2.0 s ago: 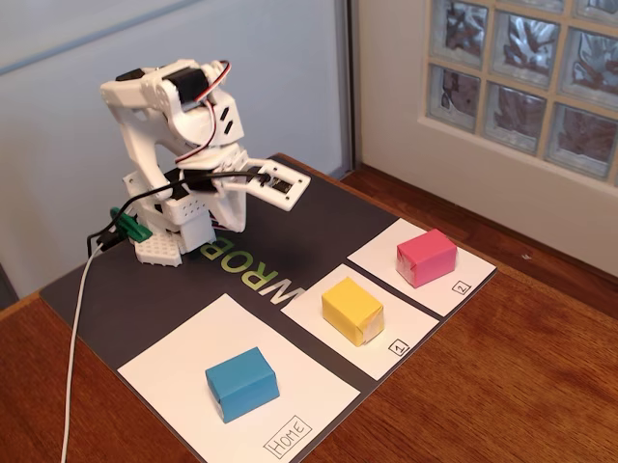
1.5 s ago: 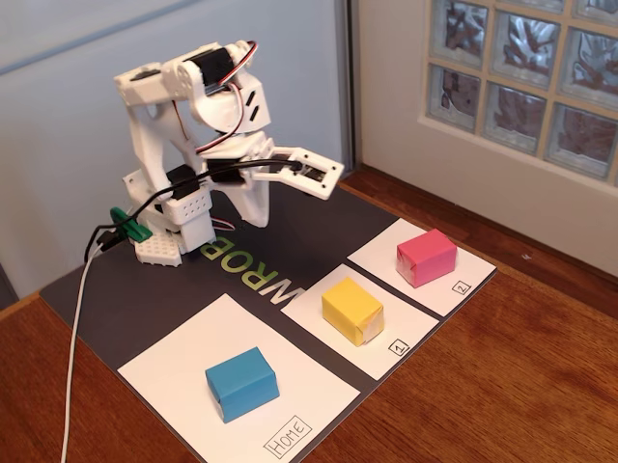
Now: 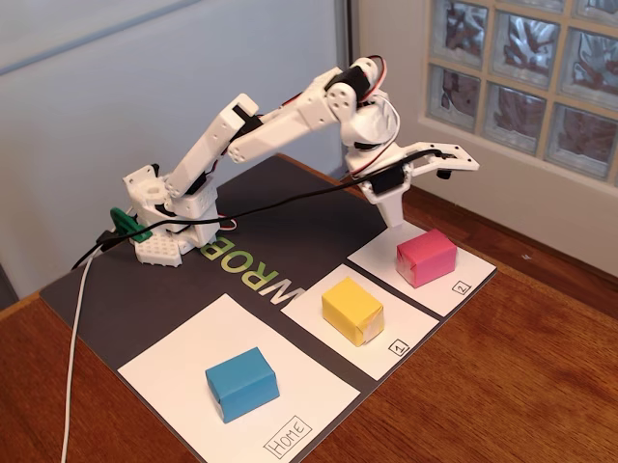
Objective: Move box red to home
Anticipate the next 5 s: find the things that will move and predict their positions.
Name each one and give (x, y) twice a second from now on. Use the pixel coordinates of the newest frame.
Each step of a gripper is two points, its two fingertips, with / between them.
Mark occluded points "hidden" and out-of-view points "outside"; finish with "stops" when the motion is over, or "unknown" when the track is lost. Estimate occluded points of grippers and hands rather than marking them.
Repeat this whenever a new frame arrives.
red box: (426, 258) (426, 258) (426, 258) (426, 258) (426, 258) (426, 258) (426, 258) (420, 254) (421, 194) (305, 217) (240, 250)
gripper: (388, 232)/(388, 232) (397, 239)/(397, 239) (399, 235)/(399, 235) (403, 234)/(414, 249) (409, 224)/(431, 252) (408, 239)/(431, 270) (414, 252)/(428, 270) (409, 252)/(420, 268) (395, 192)/(404, 204) (284, 212)/(282, 228) (225, 244)/(222, 263)

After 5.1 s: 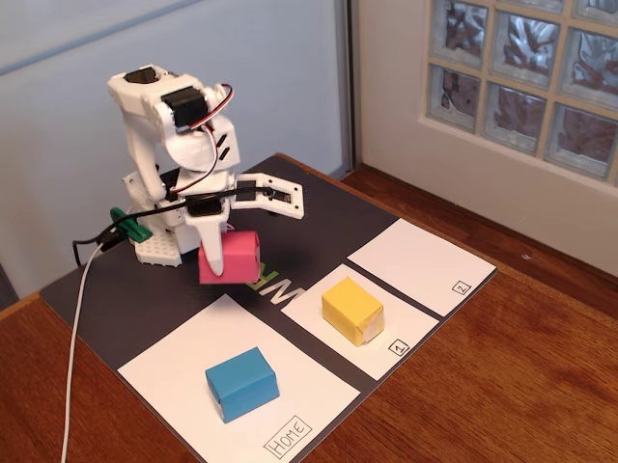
red box: (230, 258) (215, 297) (206, 320) (205, 337) (204, 338) stops
gripper: (224, 252)/(220, 271) (213, 292)/(206, 312) (204, 314)/(196, 335) (202, 318)/(188, 354) (208, 291)/(194, 321) (219, 228)/(218, 228) (209, 239)/(209, 239) (218, 253)/(218, 253) (229, 272)/(229, 272) stops

